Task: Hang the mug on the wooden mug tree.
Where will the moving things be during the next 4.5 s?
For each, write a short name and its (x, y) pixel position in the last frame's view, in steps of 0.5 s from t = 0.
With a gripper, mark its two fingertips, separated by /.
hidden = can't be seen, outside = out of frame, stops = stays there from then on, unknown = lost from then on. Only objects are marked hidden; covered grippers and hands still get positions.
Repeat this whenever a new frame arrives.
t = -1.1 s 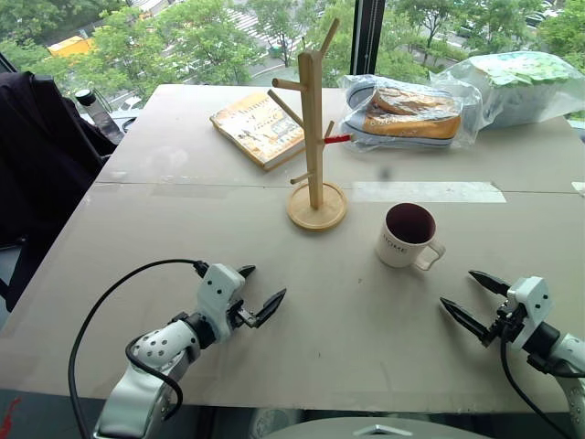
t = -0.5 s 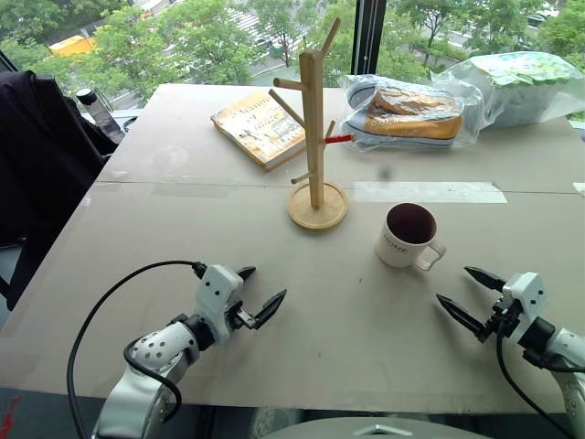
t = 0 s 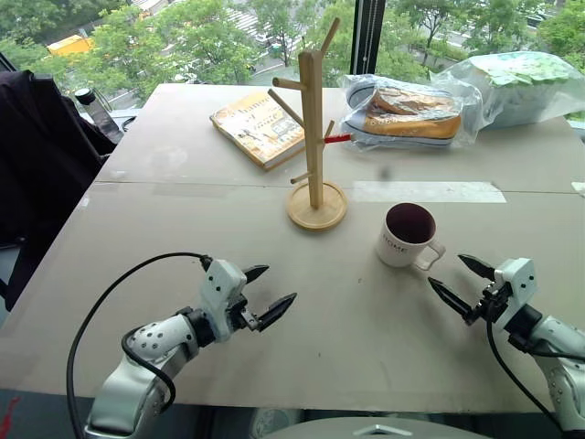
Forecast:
cream mug with dark interior: (408, 236) (406, 238) (406, 252) (410, 269) (412, 267) (413, 245) (391, 205) (355, 170) (335, 170) (335, 177)
left gripper: (270, 266)/(297, 294) (304, 233)/(328, 273) (312, 231)/(336, 271) (311, 231)/(335, 272) (311, 230)/(335, 271) (310, 226)/(336, 266) (294, 209)/(326, 244) (272, 190)/(311, 218) (265, 187)/(307, 213) (261, 240)/(299, 261)
right gripper: (428, 277)/(457, 255) (414, 266)/(436, 250) (418, 263)/(425, 258) (420, 268)/(426, 262) (421, 265)/(427, 259) (425, 234)/(430, 227) (396, 181)/(399, 174) (352, 137)/(352, 124) (346, 144)/(341, 95) (398, 199)/(417, 164)

